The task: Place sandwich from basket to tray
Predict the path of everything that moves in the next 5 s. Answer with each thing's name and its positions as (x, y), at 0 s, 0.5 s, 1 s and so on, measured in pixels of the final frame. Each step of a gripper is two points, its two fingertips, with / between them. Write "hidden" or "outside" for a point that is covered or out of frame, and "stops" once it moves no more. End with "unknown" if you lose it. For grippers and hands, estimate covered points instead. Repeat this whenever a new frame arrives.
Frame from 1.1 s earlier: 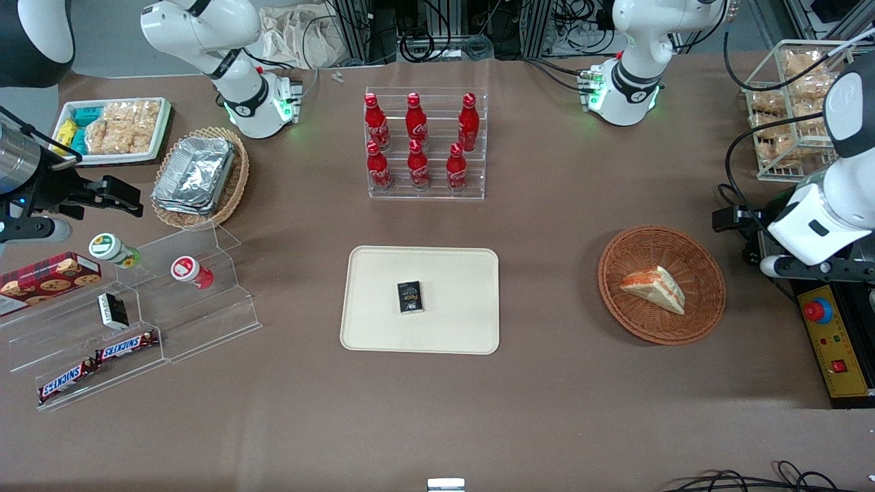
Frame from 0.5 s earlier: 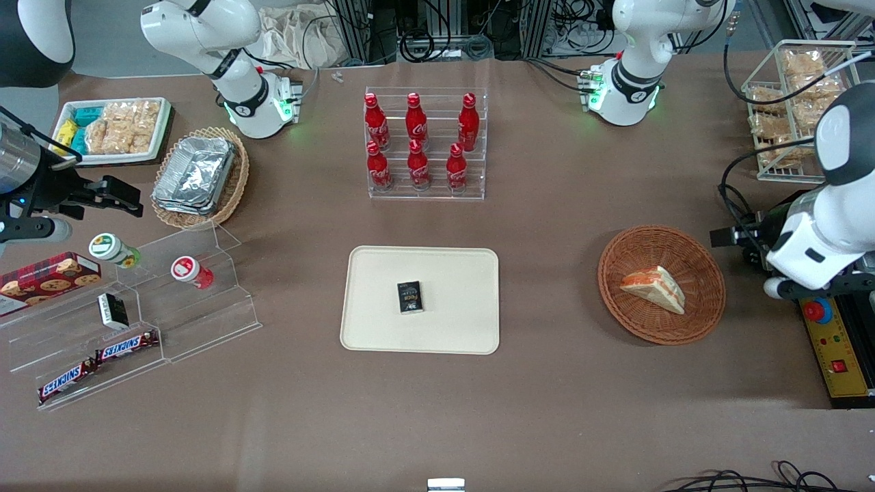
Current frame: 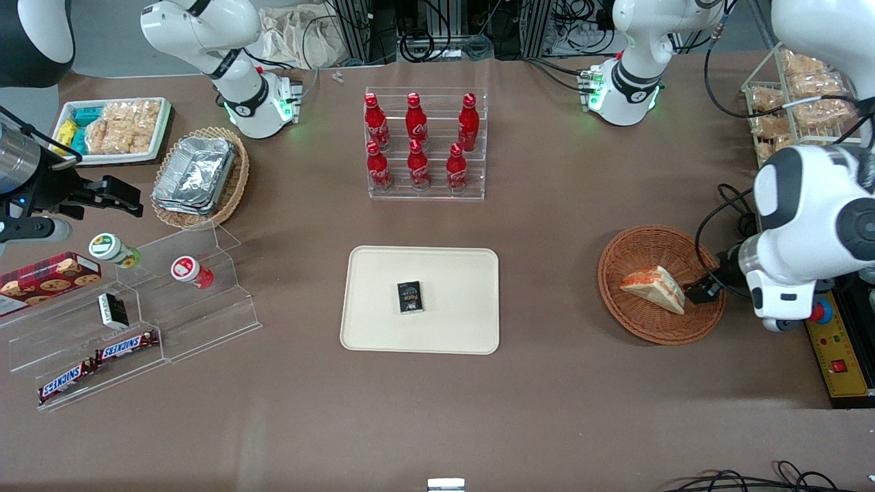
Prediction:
triangular sandwich: (656, 287) (656, 287) (656, 287) (656, 287) (655, 288) (653, 292) (614, 295) (505, 292) hidden hidden hidden
right gripper: (685, 286)/(689, 299) (672, 280)/(668, 307) (666, 280)/(663, 304) (661, 280)/(658, 301) (656, 280)/(653, 299) (652, 281)/(648, 298) (614, 282)/(605, 294) (508, 284)/(487, 286) (490, 289)/(467, 291) (512, 286)/(494, 291) (573, 276)/(564, 284)

